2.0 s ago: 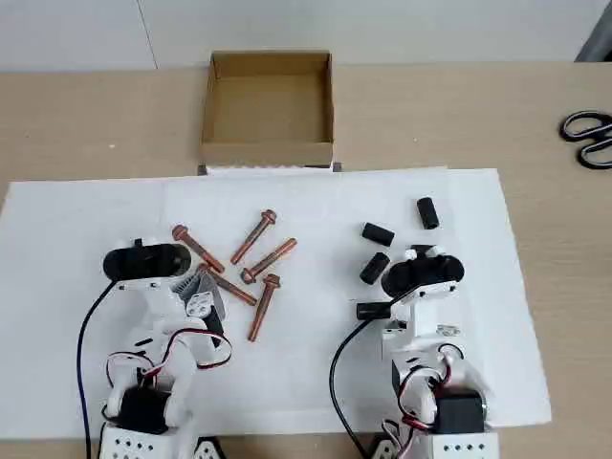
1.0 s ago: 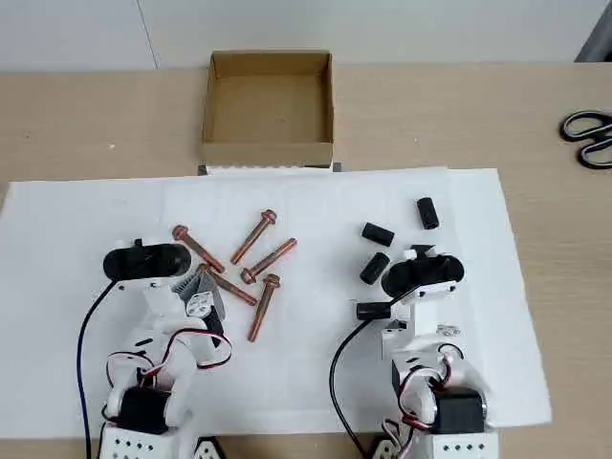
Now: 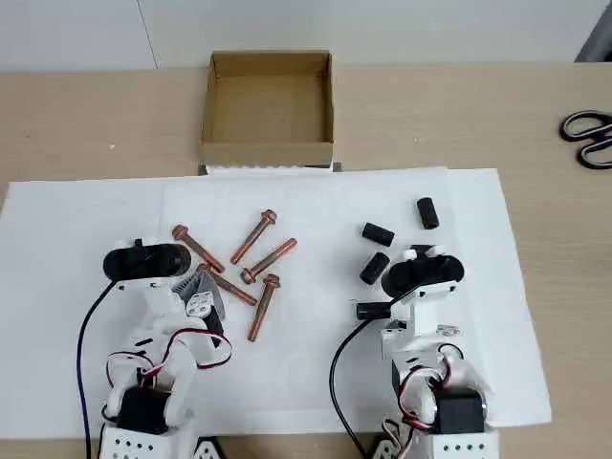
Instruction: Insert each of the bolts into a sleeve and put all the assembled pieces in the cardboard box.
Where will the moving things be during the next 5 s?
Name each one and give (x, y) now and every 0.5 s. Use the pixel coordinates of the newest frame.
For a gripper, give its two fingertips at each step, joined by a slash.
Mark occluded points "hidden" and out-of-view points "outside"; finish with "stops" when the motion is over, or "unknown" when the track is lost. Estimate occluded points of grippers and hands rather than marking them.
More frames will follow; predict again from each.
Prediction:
right gripper: (417, 258)/(425, 258) (417, 258)/(425, 258) (417, 258)/(425, 258) (417, 258)/(425, 258) (417, 258)/(425, 258) (417, 258)/(425, 258) (417, 258)/(425, 258) (417, 258)/(425, 258) (416, 258)/(424, 258) (427, 266)/(434, 266) (439, 270)/(447, 271)

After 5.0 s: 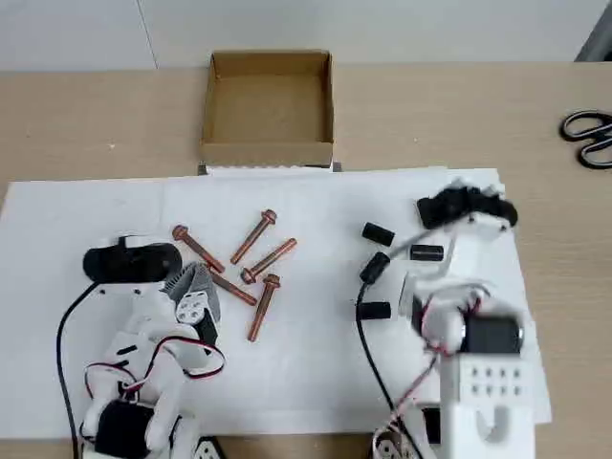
left gripper: (193, 264)/(201, 264) (194, 243)/(203, 244) (202, 242)/(212, 245) (198, 252)/(211, 256) (192, 256)/(210, 260) (191, 257)/(210, 261) (191, 258)/(210, 263) (191, 258)/(210, 263) (188, 251)/(207, 256) (179, 220)/(198, 225) (223, 215)/(245, 224)
right gripper: (439, 270)/(447, 271) (431, 257)/(440, 256) (428, 246)/(444, 243) (424, 238)/(446, 232) (416, 222)/(443, 216) (414, 218)/(442, 212) (414, 217)/(441, 212) (415, 217)/(441, 212) (420, 219)/(440, 214) stops

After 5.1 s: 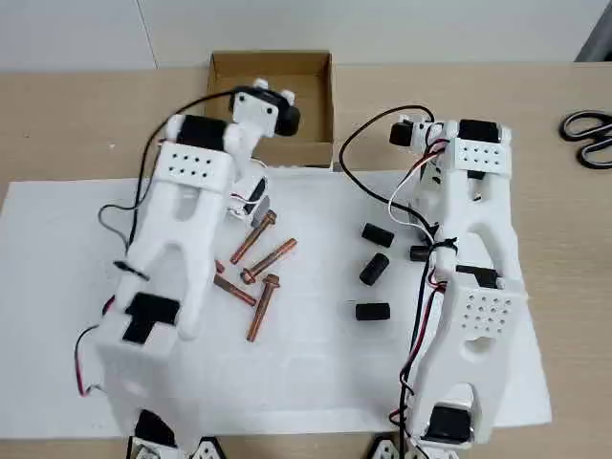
copper bolt: (254, 235) (254, 235) (254, 235) (254, 235) (253, 228) (247, 209) (236, 206) (225, 203) (223, 225) (229, 239) (256, 269)
left gripper: (234, 216)/(257, 226) (241, 218)/(264, 228) (247, 220)/(270, 230) (250, 224)/(273, 236) (250, 219)/(270, 231) (246, 198)/(259, 204) (233, 190)/(246, 194) (220, 182)/(234, 184) (210, 200)/(231, 198) (209, 222)/(227, 211) (237, 251)/(258, 244)
right gripper: (422, 220)/(440, 215) (422, 220)/(440, 215) (422, 220)/(440, 215) (422, 220)/(440, 215) (423, 220)/(441, 215) (428, 225)/(446, 221) (434, 254)/(454, 250) (441, 284)/(461, 278) (381, 278)/(401, 269) (322, 302)/(342, 291) (297, 326)/(316, 314)

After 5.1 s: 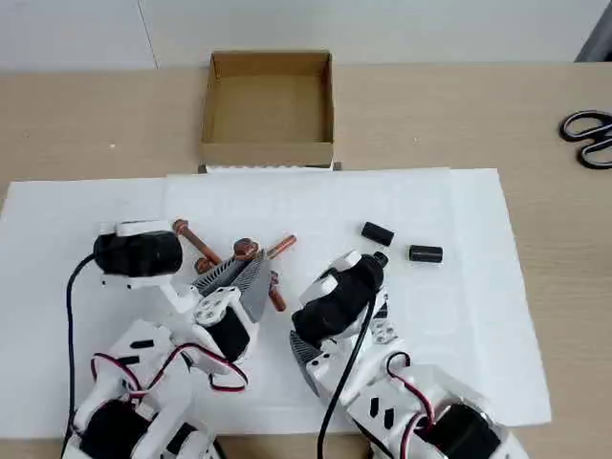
copper bolt: (262, 275) (268, 279) (275, 282) (279, 287) (282, 296) (289, 301) (295, 302) (294, 303) (305, 296) (320, 262) (326, 202)
black sleeve: hidden hidden hidden (290, 320) hidden hidden (294, 301) (293, 302) (304, 295) (320, 261) (326, 201)
left gripper: (243, 256)/(264, 251) (250, 260)/(271, 254) (258, 263)/(278, 258) (263, 269)/(283, 264) (266, 277)/(288, 274) (270, 282)/(297, 293) (273, 279)/(303, 310) (264, 266)/(294, 290) (228, 252)/(248, 256) (191, 253)/(198, 252) (194, 266)/(201, 266)
right gripper: (292, 331)/(311, 318) (288, 330)/(308, 318) (285, 330)/(304, 317) (280, 328)/(300, 315) (280, 324)/(300, 311) (283, 315)/(303, 303) (285, 306)/(305, 295) (281, 303)/(304, 294) (291, 296)/(314, 287) (309, 262)/(330, 254) (315, 201)/(335, 195)

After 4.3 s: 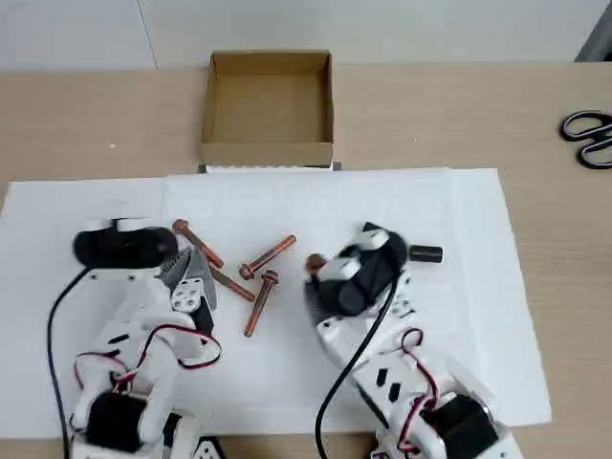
copper bolt: (318, 286) (324, 226) (329, 166) (334, 106) (321, 102) (316, 113) (316, 120) stops
black sleeve: (318, 285) (324, 225) (329, 164) (334, 104) (321, 100) hidden hidden (316, 120) stops
left gripper: (189, 248)/(197, 247) (193, 261)/(200, 261) (196, 274)/(203, 275) (199, 287)/(206, 289) stops
right gripper: (307, 286)/(328, 277) (312, 225)/(333, 218) (318, 165)/(338, 159) (323, 104)/(343, 100) (311, 102)/(330, 97) (300, 111)/(325, 105) (301, 126)/(329, 120) (313, 154)/(339, 149) (336, 200)/(363, 194) (356, 235)/(381, 223) (367, 243)/(385, 224)

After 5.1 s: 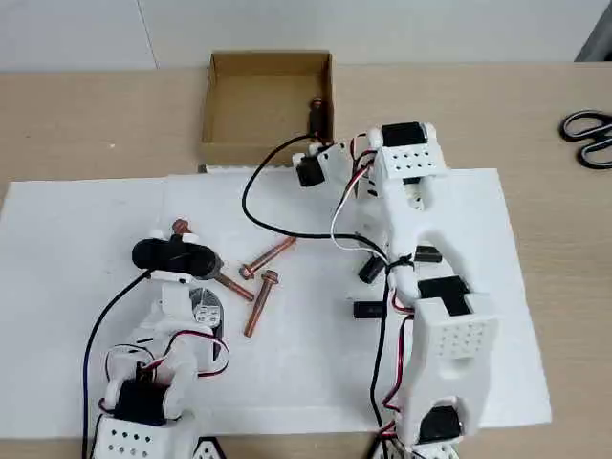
black sleeve: hidden hidden hidden (382, 222) (394, 259) (428, 306) hidden hidden hidden hidden hidden
left gripper: (199, 287)/(206, 289) (199, 287)/(206, 289) (199, 287)/(206, 289) (199, 287)/(206, 289) (197, 281)/(205, 282) (188, 249)/(196, 248) (172, 208)/(182, 202) (166, 226)/(178, 216) (169, 231)/(186, 217) (163, 240)/(185, 221) (172, 247)/(195, 227)
right gripper: (369, 243)/(385, 223) (370, 243)/(384, 225) (371, 244)/(382, 227) (374, 232)/(385, 217) (387, 265)/(400, 252) (420, 310)/(437, 302) (443, 313)/(463, 313) (455, 315)/(474, 318) stops

